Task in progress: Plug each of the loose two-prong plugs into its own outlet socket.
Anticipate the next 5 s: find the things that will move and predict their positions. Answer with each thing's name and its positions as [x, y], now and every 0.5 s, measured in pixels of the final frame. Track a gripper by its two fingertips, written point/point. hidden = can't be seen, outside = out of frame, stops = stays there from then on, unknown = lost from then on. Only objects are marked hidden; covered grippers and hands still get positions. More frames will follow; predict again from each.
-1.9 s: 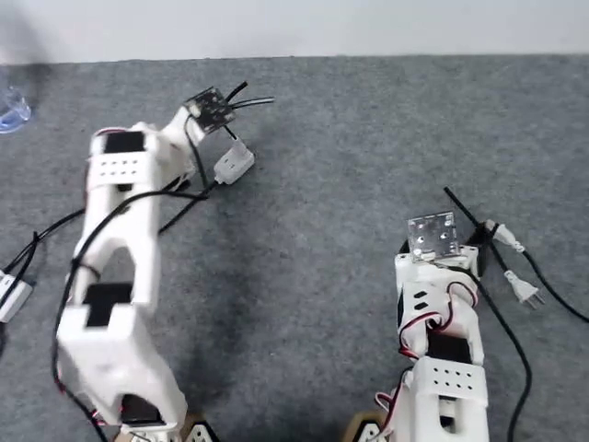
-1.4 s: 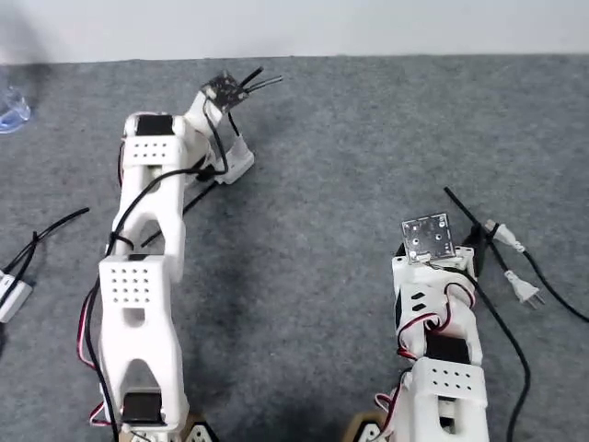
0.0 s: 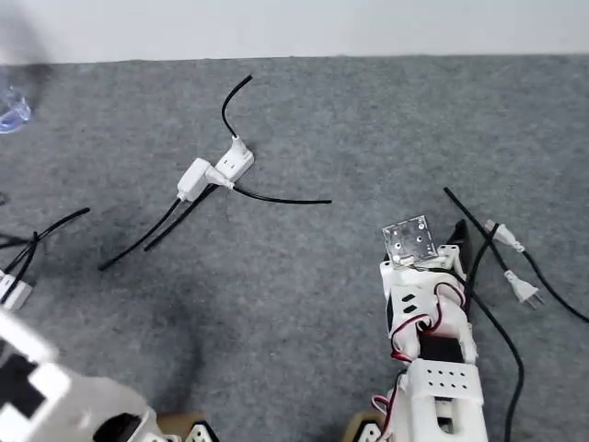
white outlet socket with black cord: [9, 293] [9, 293] [9, 293] [9, 293] [13, 328] [134, 282] [242, 253] [288, 290] [287, 308] [288, 313] [288, 313]
left gripper: outside outside outside outside [0, 324]/[13, 344] [121, 275]/[133, 297] [231, 243]/[241, 267] [283, 278]/[288, 303] [282, 291]/[288, 320] [285, 282]/[291, 315] [256, 266]/[270, 295]
right gripper: [421, 222]/[463, 219] [421, 222]/[463, 219] [404, 227]/[449, 219] [404, 227]/[449, 219] [404, 227]/[449, 219] [417, 227]/[460, 223] [430, 226]/[472, 227] [440, 226]/[481, 230] stops

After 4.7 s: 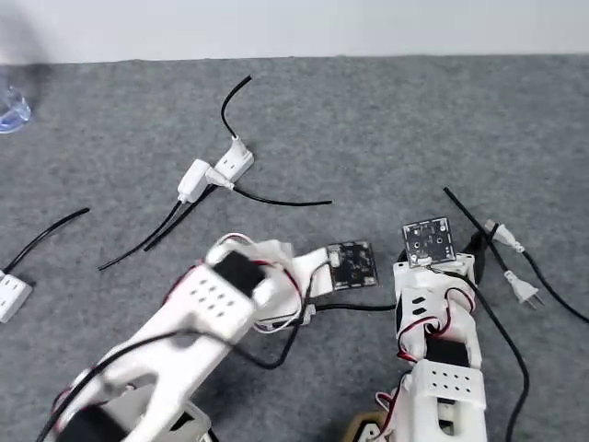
white two-prong plug with black cord: [468, 339] [468, 339] [468, 339] [468, 339] hidden [468, 339] [468, 335] [466, 324] stops
left gripper: [287, 274]/[293, 310] [235, 261]/[255, 285] [184, 248]/[217, 259] [163, 242]/[202, 249] [167, 241]/[206, 249] stops
right gripper: [440, 226]/[481, 230] [440, 224]/[481, 229] [439, 222]/[480, 227] [459, 226]/[506, 228] [479, 277]/[531, 280] [462, 319]/[495, 330] [458, 323]/[479, 331] [458, 315]/[477, 322] [453, 297]/[481, 301] [452, 297]/[483, 301] [455, 309]/[483, 315]

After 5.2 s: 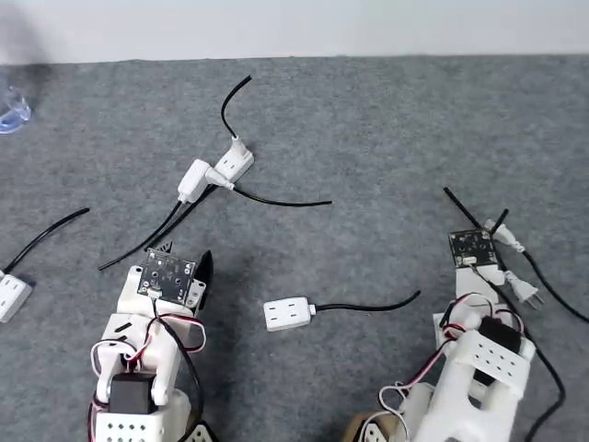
white two-prong plug with black cord: [466, 324] [466, 324] [466, 324] [469, 319] [458, 295] [447, 271] [435, 266] [427, 280] stops
right gripper: [456, 314]/[483, 320] [456, 316]/[483, 322] [456, 317]/[480, 323] [463, 306]/[479, 312] [455, 282]/[469, 290] [447, 259]/[460, 268] [441, 250]/[458, 260] [442, 258]/[480, 251] [440, 266]/[491, 231] [423, 285]/[449, 242] [428, 282]/[440, 250]

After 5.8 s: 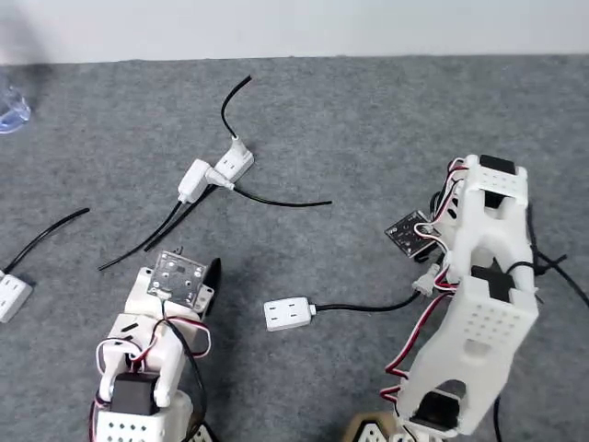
white two-prong plug with black cord: [427, 281] [422, 288] [421, 273] [385, 272] [364, 272] [366, 274] stops
right gripper: [436, 276]/[426, 262] [433, 291]/[424, 274] [433, 280]/[429, 263] [397, 280]/[396, 265] [376, 282]/[377, 266] [376, 284]/[377, 267] stops

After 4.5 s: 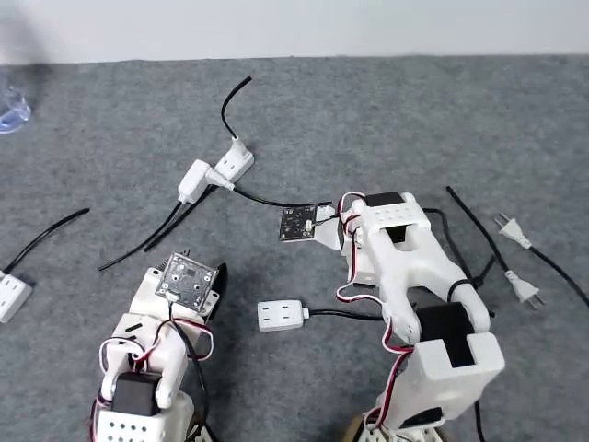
left gripper: [190, 250]/[225, 262] [190, 250]/[225, 262] [216, 240]/[244, 249] [248, 242]/[275, 242] [277, 260]/[311, 263] [278, 264]/[338, 280] [280, 260]/[341, 286] [280, 258]/[341, 286] [261, 257]/[319, 272] [257, 256]/[313, 269] [257, 254]/[313, 267]
right gripper: [375, 286]/[377, 270] [375, 286]/[377, 270] [357, 285]/[361, 269] [341, 279]/[351, 264] [353, 283]/[362, 268] [352, 285]/[362, 271] [344, 289]/[354, 275] [345, 288]/[355, 275] [344, 281]/[355, 269] [337, 281]/[348, 269] [332, 282]/[343, 270]

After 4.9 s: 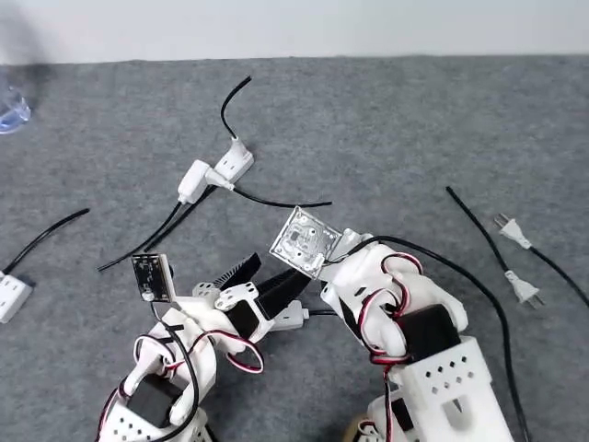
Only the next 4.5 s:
left gripper: [257, 254]/[313, 267] [257, 254]/[314, 267] [256, 254]/[312, 267] [257, 252]/[312, 268] [257, 251]/[312, 269] [257, 253]/[311, 267] [234, 248]/[290, 249] [205, 239]/[264, 226] [141, 273]/[203, 248] [121, 292]/[187, 268]
right gripper: [333, 283]/[344, 271] [329, 278]/[341, 265] [314, 297]/[324, 285] [315, 299]/[325, 286] [316, 299]/[327, 286] [331, 307]/[342, 294] [331, 289]/[342, 276] [326, 263]/[336, 250] [291, 267]/[297, 252] [271, 290]/[271, 274]

